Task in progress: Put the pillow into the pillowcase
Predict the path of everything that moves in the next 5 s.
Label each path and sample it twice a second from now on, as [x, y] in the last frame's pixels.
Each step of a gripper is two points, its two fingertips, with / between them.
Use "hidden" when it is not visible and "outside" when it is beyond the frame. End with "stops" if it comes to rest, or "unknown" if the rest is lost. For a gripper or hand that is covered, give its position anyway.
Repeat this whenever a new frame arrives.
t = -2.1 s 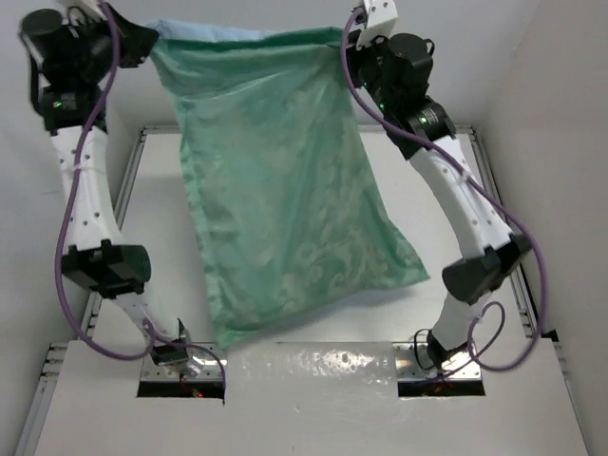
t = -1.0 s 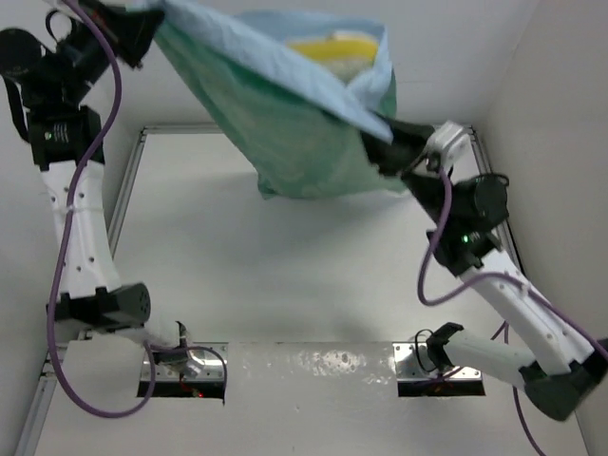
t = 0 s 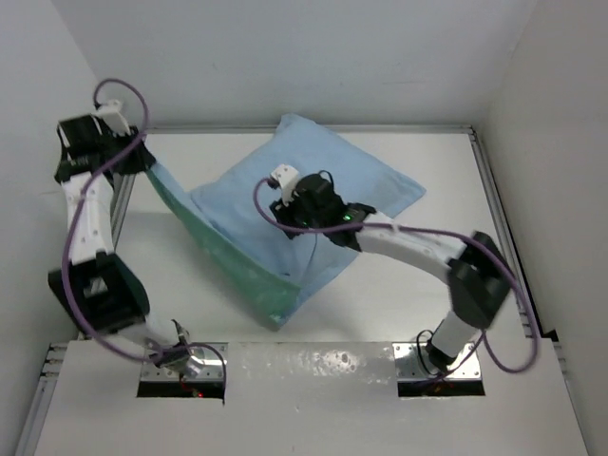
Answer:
green and blue pillowcase: [290, 217] [291, 219] [324, 231] [328, 255] [328, 255] [328, 253] [328, 226] stops
robot's left gripper: [145, 159]/[153, 158] [148, 213]/[178, 206] [199, 226]/[218, 228] [222, 142]/[246, 151] [228, 212]/[252, 223] [234, 231]/[236, 232] [183, 204]/[185, 205] [156, 187]/[171, 190] [227, 229]/[242, 237] [242, 236]/[247, 238] [241, 215]/[242, 216]
robot's right gripper: [279, 221]/[290, 210] [279, 205]/[308, 194] [349, 222]/[350, 222] [318, 220]/[345, 227] [321, 213]/[355, 213] [300, 222]/[330, 213] [356, 205]/[357, 205] [314, 190]/[339, 187] [298, 200]/[304, 199] [296, 208]/[308, 206] [276, 225]/[277, 225]

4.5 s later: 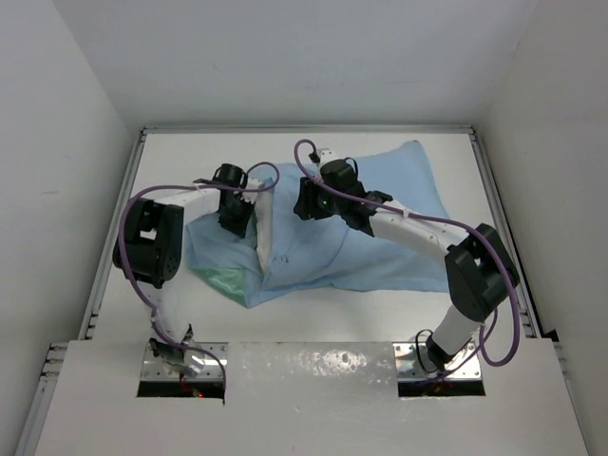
green and blue pillowcase: [325, 228] [323, 224] [331, 217] [340, 210] [339, 208] [337, 212] [337, 212] [337, 212] [328, 199] [303, 167] [307, 158]
white pillow with yellow edge: [337, 226] [335, 224] [334, 216] [340, 209] hidden [333, 205] [333, 205] [333, 205] [333, 205] hidden hidden
robot's left gripper: [243, 235]/[246, 236] [241, 213]/[242, 214] [252, 200]/[253, 200] [271, 169]/[271, 170] [248, 139]/[249, 139] [226, 148]/[252, 157] [173, 212]/[193, 216] [190, 219]/[212, 219] [220, 219]/[221, 219] [162, 126]/[164, 126] [39, 11]/[42, 11]
robot's right gripper: [295, 209]/[307, 207] [275, 226]/[276, 226] [263, 223]/[264, 223] [280, 181]/[280, 181] [274, 183]/[290, 181] [324, 181]/[355, 179] [420, 249]/[443, 264] [422, 289]/[446, 311] [430, 283]/[430, 284] [456, 175]/[456, 176] [541, 63]/[542, 63]

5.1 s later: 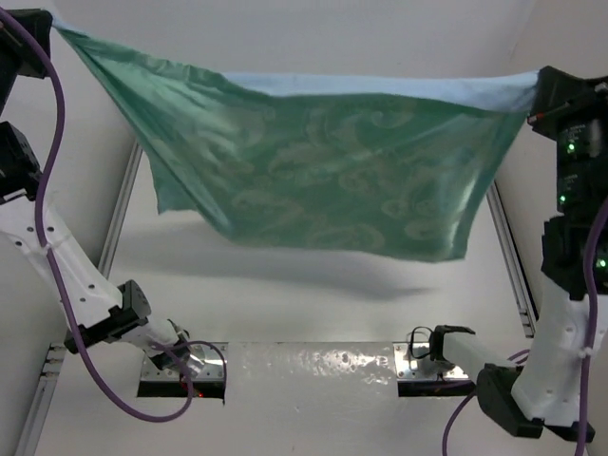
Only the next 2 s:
green and blue pillowcase: [309, 157] [296, 209] [291, 215] stops
robot's left gripper: [39, 10]/[43, 10] [62, 78]/[65, 78] [133, 142]/[157, 138] [121, 164]/[150, 160] [135, 219]/[166, 214]
robot's right gripper: [550, 67]/[552, 67] [513, 122]/[514, 123] [414, 110]/[437, 129] [396, 139]/[427, 152] [408, 207]/[441, 218]

